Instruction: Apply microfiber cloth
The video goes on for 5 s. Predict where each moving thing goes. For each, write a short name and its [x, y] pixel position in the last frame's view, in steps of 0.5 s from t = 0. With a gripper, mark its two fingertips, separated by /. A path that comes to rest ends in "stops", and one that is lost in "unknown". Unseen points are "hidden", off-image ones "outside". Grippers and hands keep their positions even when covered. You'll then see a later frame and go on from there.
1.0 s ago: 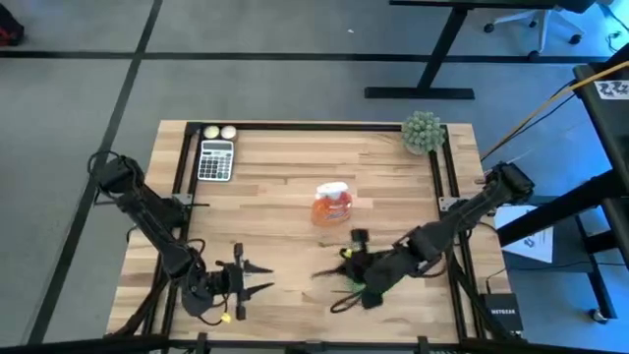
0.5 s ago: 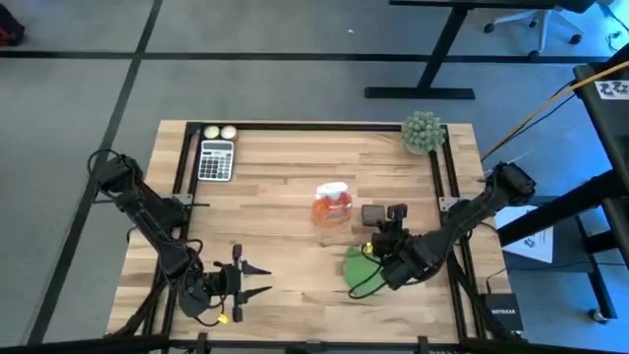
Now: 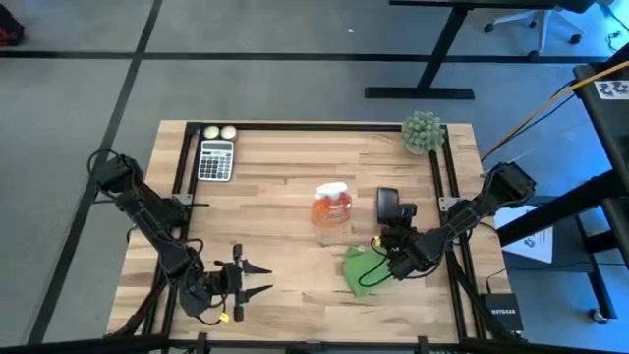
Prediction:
left gripper: [273, 286]/[272, 271] [273, 285]/[272, 271] [274, 285]/[272, 271] [267, 244]/[266, 237] [262, 216]/[262, 213] [260, 209]/[260, 206] [257, 202]/[257, 200] [250, 198]/[250, 195] [244, 194]/[244, 191] stops
right gripper: [382, 224]/[382, 231] [379, 231]/[379, 247] [386, 246]/[385, 265] [381, 229]/[380, 239] [380, 215]/[380, 219] [386, 204]/[386, 207] [390, 194]/[390, 197] [389, 191]/[389, 194] stops

